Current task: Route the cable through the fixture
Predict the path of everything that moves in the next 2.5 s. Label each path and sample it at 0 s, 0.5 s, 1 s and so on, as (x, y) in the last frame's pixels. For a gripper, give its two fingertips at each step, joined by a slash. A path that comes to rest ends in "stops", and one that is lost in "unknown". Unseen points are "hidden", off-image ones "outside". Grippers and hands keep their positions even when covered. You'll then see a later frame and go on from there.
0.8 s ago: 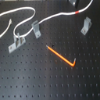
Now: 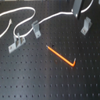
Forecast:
white cable with red mark: (39, 23) (41, 21) (41, 20) (42, 19) (42, 17) (42, 17)
robot gripper: outside (95, 11)/(96, 11) (92, 13)/(94, 12) (87, 12)/(89, 12) (84, 13)/(86, 12) (81, 15)/(84, 14)

